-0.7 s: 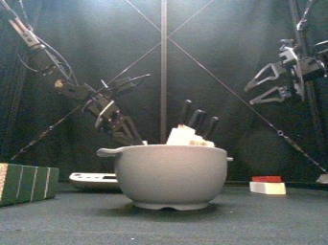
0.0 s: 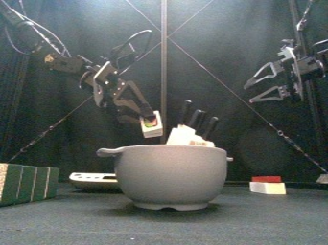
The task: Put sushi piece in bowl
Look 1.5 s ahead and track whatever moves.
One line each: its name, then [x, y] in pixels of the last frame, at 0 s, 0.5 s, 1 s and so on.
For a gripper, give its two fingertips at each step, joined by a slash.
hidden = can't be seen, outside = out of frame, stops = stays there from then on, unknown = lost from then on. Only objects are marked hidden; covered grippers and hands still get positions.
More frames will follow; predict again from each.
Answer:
sushi roll piece: [152, 124] [155, 122] [159, 125] [160, 126]
left gripper: [154, 119]/[151, 123] [157, 114]/[154, 120] [161, 117]/[157, 124] [162, 119]/[157, 126]

